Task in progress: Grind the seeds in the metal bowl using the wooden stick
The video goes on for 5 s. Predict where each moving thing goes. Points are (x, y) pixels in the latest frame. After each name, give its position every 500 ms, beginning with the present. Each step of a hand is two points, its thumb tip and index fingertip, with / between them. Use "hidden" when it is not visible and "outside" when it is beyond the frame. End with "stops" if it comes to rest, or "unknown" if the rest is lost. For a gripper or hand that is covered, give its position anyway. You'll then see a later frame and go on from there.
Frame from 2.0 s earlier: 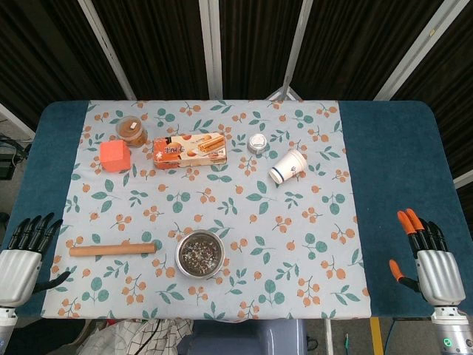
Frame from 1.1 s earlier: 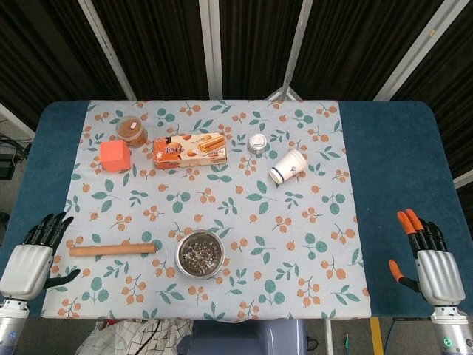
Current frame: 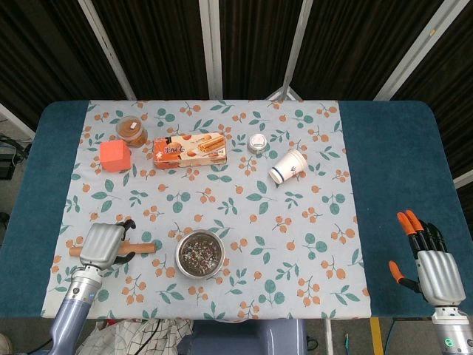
wooden stick: (112, 250) (112, 250) (112, 250) (112, 250) (114, 262) (126, 258) (146, 242) (169, 237) (189, 239) (201, 243) (208, 245)
left robot hand: (135, 253)/(135, 227) (137, 256)/(137, 234) (144, 256)/(144, 236) (148, 256)/(149, 239) (152, 256)/(150, 242) (159, 247)/(153, 235) (172, 234)/(163, 223) (193, 233)/(184, 222) (213, 242)/(207, 230) (222, 245)/(217, 232) (227, 245)/(222, 232)

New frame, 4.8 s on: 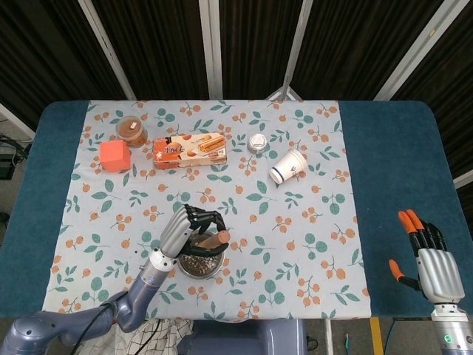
wooden stick: (208, 244) (208, 247) (209, 247) (209, 248) (208, 250) (208, 250) (208, 250) (205, 252) (202, 251) (178, 229) (142, 220)
left robot hand: (228, 244)/(222, 231) (225, 246)/(221, 234) (226, 247)/(222, 235) (227, 250)/(224, 237) (227, 252)/(224, 239) (227, 252)/(223, 239) (227, 253)/(222, 240) (225, 256)/(221, 243) (224, 257)/(220, 243) (204, 237)/(198, 224) (175, 227)/(171, 214)

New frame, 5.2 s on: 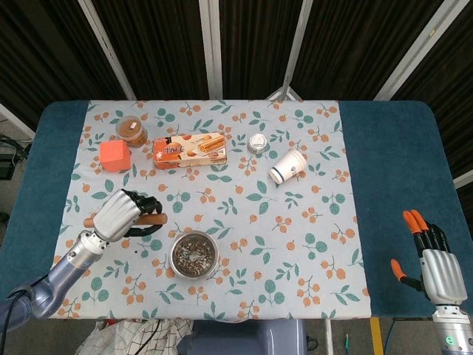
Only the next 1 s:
wooden stick: (125, 220) (117, 234) (122, 222)
left robot hand: (161, 225)/(159, 212) (154, 236)/(153, 224) (147, 234)/(152, 217)

